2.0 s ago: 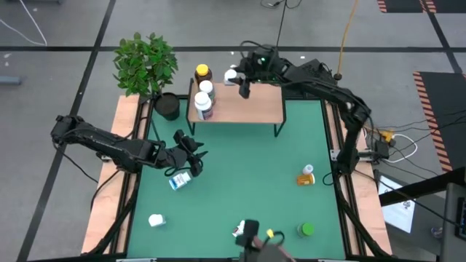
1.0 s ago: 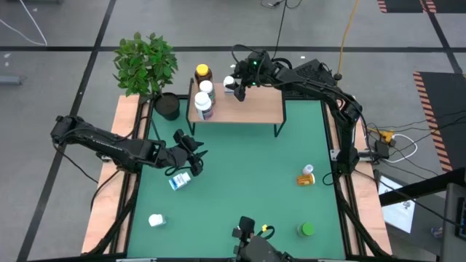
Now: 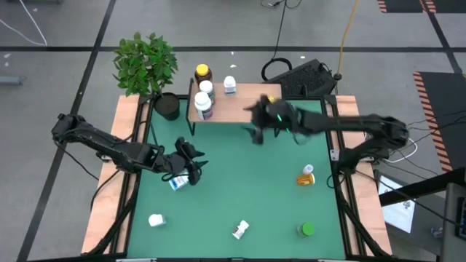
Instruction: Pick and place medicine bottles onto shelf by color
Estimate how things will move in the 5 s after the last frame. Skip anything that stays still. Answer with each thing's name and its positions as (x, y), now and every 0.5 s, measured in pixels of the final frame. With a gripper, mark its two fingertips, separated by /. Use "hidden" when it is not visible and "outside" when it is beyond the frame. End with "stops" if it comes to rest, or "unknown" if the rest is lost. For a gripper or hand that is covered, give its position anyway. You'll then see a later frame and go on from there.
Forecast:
robot's left gripper: (205, 155)/(208, 161) (205, 159)/(208, 164) (197, 178)/(199, 185) (190, 177)/(193, 183) (192, 173)/(194, 180) (194, 169)/(197, 175) (193, 173)/(196, 179) (189, 173)/(193, 183) (180, 179)/(185, 189) (175, 178)/(180, 187) (178, 176)/(182, 184)
robot's right gripper: (241, 124)/(245, 109) (257, 159)/(259, 143) (249, 175)/(249, 159) (245, 179)/(244, 162) stops

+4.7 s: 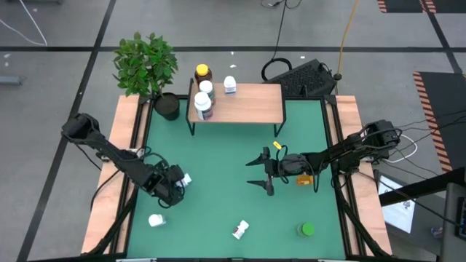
white medicine bottle with blue label: (181, 182) (189, 176) (201, 171) (220, 165) (224, 159) (229, 159) (230, 147) (234, 103) (230, 97) stops
robot's left gripper: (176, 178)/(180, 188) (180, 172)/(184, 181) (200, 168)/(203, 177) (218, 163)/(221, 173) (223, 156)/(229, 164) (224, 156)/(230, 165) (218, 156)/(225, 170) (212, 154)/(219, 166) stops
robot's right gripper: (246, 180)/(246, 165) (245, 176)/(245, 162) (244, 174)/(244, 161) (229, 176)/(231, 163) (227, 164)/(232, 152) (228, 158)/(231, 152) (227, 154)/(229, 146) (230, 105)/(230, 97) (227, 98)/(227, 91) (228, 99)/(228, 90) (229, 97)/(229, 85)

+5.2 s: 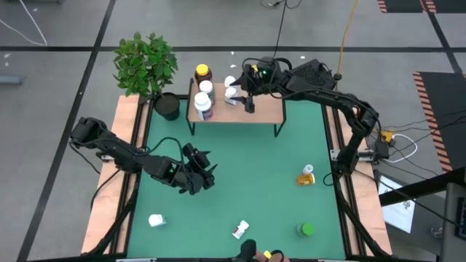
robot's right gripper: (230, 97)/(230, 85) (235, 109)/(238, 97) (241, 105)/(243, 101) (233, 103)/(234, 102) (236, 93)/(237, 92) (232, 106)/(232, 104) (228, 102)/(228, 100) (221, 96)/(221, 94) (216, 95)/(217, 93) (212, 95)/(213, 93) (212, 94)/(213, 92)

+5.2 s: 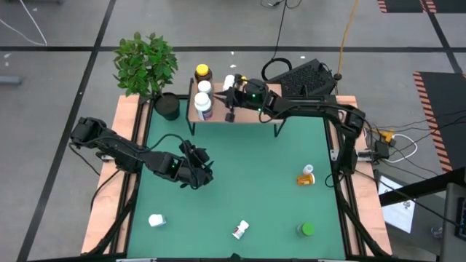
white medicine bottle with blue label: (157, 220) (157, 220) (157, 220) (157, 220) (157, 220) (157, 220) (157, 220) (157, 221) hidden (205, 188) (208, 189)
robot's left gripper: (207, 150)/(213, 160) (205, 153)/(212, 164) (207, 153)/(214, 163) (208, 170)/(212, 182) (177, 194)/(180, 207) (153, 213)/(156, 226) (154, 214)/(157, 227) (155, 215)/(157, 225) (171, 203)/(172, 213) (201, 184)/(201, 193) (206, 179)/(207, 188)
robot's right gripper: (215, 95)/(215, 93) (240, 115)/(240, 113) (250, 144)/(251, 140) (246, 164)/(246, 158) (242, 174)/(241, 168) (242, 177)/(242, 171) (242, 177)/(242, 170) (242, 177)/(242, 170) (234, 182)/(232, 176) (223, 193)/(221, 183) (223, 193)/(221, 183)

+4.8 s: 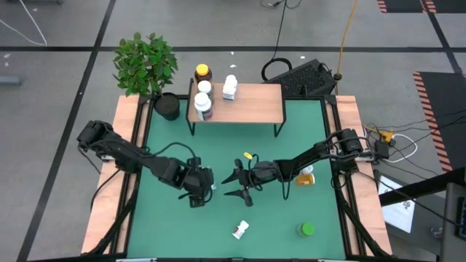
white medicine bottle with blue label: (208, 187) (208, 192) (207, 192) (207, 193) (210, 200) (211, 202) (211, 202) (212, 201) (214, 201) (214, 201) (216, 190)
robot's left gripper: (206, 179)/(207, 188) (211, 178)/(212, 191) (206, 178)/(207, 192) (195, 167)/(200, 181) (191, 157)/(197, 170) (191, 159)/(198, 170) (205, 187)/(213, 195) (207, 203)/(217, 207) (210, 199)/(220, 202) (210, 201)/(218, 205) (211, 192)/(219, 198)
robot's right gripper: (223, 193)/(221, 183) (223, 193)/(221, 183) (221, 196)/(219, 185) (210, 197)/(205, 183) (206, 199)/(201, 187) (205, 193)/(202, 182) (225, 177)/(225, 164) (240, 168)/(241, 156) (240, 168)/(240, 156) (240, 168)/(241, 156) (236, 175)/(237, 165)

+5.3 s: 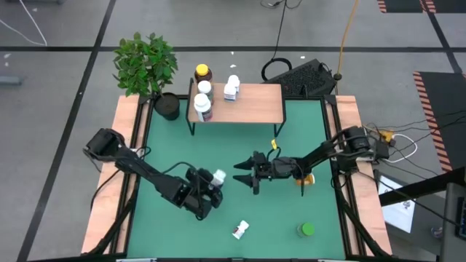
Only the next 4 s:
white medicine bottle with blue label: (217, 180) (226, 165) (227, 162) (228, 161) (228, 161) (229, 156) (231, 138) (233, 120) (235, 106)
robot's left gripper: (214, 176)/(222, 184) (224, 159)/(233, 168) (225, 156)/(234, 166) (226, 157)/(234, 167) (226, 156)/(234, 166) (226, 155)/(234, 166) (219, 158)/(226, 169) (212, 155)/(220, 166) (213, 152)/(221, 162)
robot's right gripper: (233, 176)/(233, 166) (229, 174)/(229, 159) (228, 166)/(228, 158) (227, 166)/(228, 156) (228, 161)/(230, 150) (228, 158)/(229, 151) (234, 148)/(235, 140) (236, 123)/(237, 115) (230, 106)/(231, 98)

